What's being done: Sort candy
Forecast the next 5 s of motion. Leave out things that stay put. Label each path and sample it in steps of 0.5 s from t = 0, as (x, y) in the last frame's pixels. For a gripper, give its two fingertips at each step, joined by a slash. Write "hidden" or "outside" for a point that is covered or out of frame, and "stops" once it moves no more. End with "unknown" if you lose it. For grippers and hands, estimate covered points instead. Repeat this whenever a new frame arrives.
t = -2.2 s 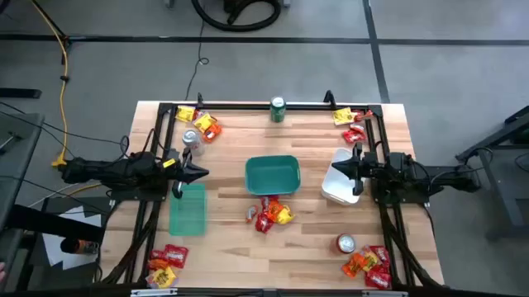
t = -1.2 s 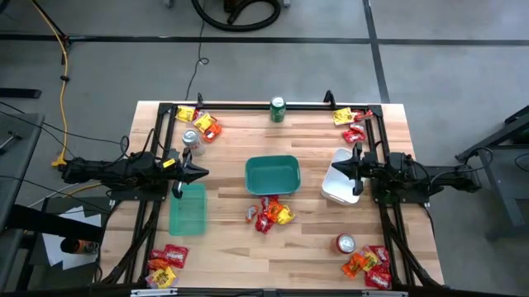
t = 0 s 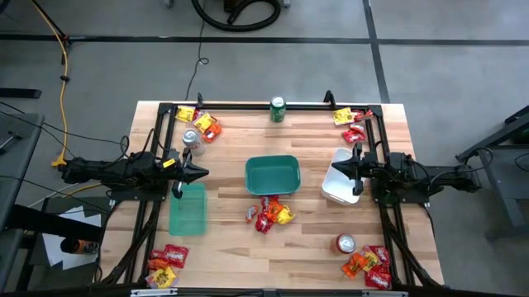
robot's right gripper: (331, 165)/(331, 165) (331, 165)/(331, 165) (331, 165)/(331, 165) (331, 165)/(331, 165) (331, 165)/(331, 165) (331, 165)/(331, 165) (331, 165)/(331, 165) (331, 164)/(331, 164) (351, 127)/(351, 127) (335, 122)/(344, 122) (330, 121)/(341, 120)

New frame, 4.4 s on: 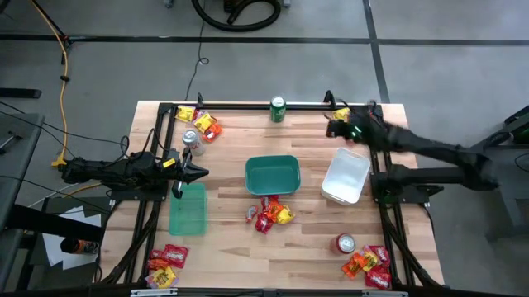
yellow candy packet: (343, 116) hidden hidden hidden hidden (326, 128) (327, 126) (326, 125) (326, 146) (329, 169) (332, 181)
robot's right gripper: (333, 123)/(338, 123) (331, 121)/(342, 120) (332, 126)/(342, 124) (338, 122)/(339, 122) (324, 126)/(324, 126) (323, 122)/(326, 121) (322, 125)/(331, 122) (324, 125)/(325, 125) (318, 146)/(318, 146) (345, 171)/(345, 171) (346, 177)/(350, 173)

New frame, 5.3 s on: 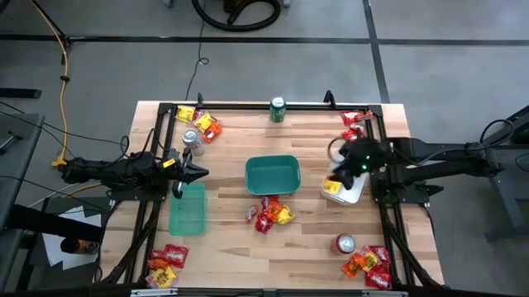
robot's left gripper: (208, 173)/(208, 173) (208, 173)/(208, 173) (184, 132)/(184, 132) (206, 99)/(212, 102) (208, 113)/(215, 115) (201, 111)/(208, 113) (204, 119)/(211, 121) (208, 117)/(208, 117) (205, 117)/(210, 120) (202, 120)/(213, 126) (205, 123)/(206, 124)
robot's right gripper: (327, 178)/(330, 172) (286, 163)/(286, 156) (260, 139)/(263, 132) (274, 120)/(279, 113) (283, 129)/(288, 121) (284, 130)/(288, 121) (284, 129)/(288, 120) (281, 126)/(286, 117) stops

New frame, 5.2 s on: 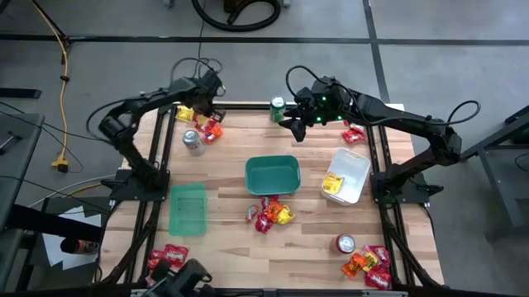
yellow candy packet: (201, 116) (218, 111) (236, 105) (254, 100) (262, 98) (286, 126) (315, 161) (337, 190) stops
robot's left gripper: (207, 111)/(208, 112) (249, 98)/(249, 98) (254, 94)/(254, 94) (256, 96)/(256, 96) (252, 94)/(255, 99) (236, 116)/(240, 121) (239, 127)/(241, 132) (235, 126)/(236, 133) stops
robot's right gripper: (280, 124)/(284, 116) (270, 130)/(273, 121) (256, 112)/(262, 101) (252, 111)/(256, 102) (259, 105)/(259, 105) (316, 139)/(317, 139) (341, 181)/(342, 180) (319, 175)/(326, 171) (291, 207)/(294, 196) (290, 214)/(293, 203) (286, 221)/(288, 210)

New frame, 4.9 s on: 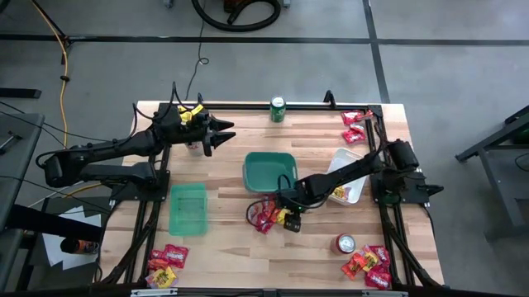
yellow candy packet: (284, 215) (289, 213) (305, 200) (337, 168) (345, 173) (353, 178) stops
robot's left gripper: (234, 125)/(236, 134) (234, 125)/(236, 133) (235, 126)/(236, 135) (237, 120)/(238, 127) (251, 130)/(251, 137) (254, 127)/(255, 135) (247, 120)/(248, 128) (246, 117)/(247, 125) stops
robot's right gripper: (288, 220)/(291, 209) (289, 218)/(289, 218) (317, 202)/(317, 201) (345, 173)/(345, 173) (354, 175)/(354, 175) (349, 178)/(357, 171) (339, 198)/(344, 191) (370, 234)/(375, 225) (374, 257)/(377, 243) (370, 252)/(372, 241) (373, 254)/(377, 243)

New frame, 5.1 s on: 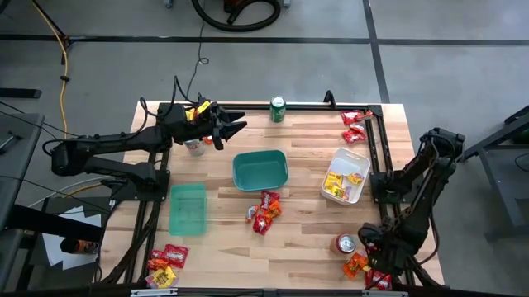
yellow candy packet: (369, 259) hidden hidden hidden (363, 224) (350, 198) (337, 171) stops
robot's left gripper: (245, 114)/(247, 123) (245, 114)/(247, 123) (245, 113)/(247, 121) (243, 110)/(246, 118) (243, 108)/(245, 116) (243, 108)/(245, 115) (243, 109)/(245, 117) (231, 114)/(232, 123) (194, 91)/(203, 94) (185, 103)/(195, 103) (182, 113)/(191, 112)
robot's right gripper: (373, 254)/(377, 243) (370, 256)/(373, 245) (371, 253)/(372, 248) (379, 242)/(379, 242) (353, 195)/(353, 195) (352, 164)/(353, 164) (336, 167)/(344, 159) (284, 148)/(289, 137) (272, 126)/(278, 116) (289, 115)/(295, 107) (291, 110)/(298, 102)

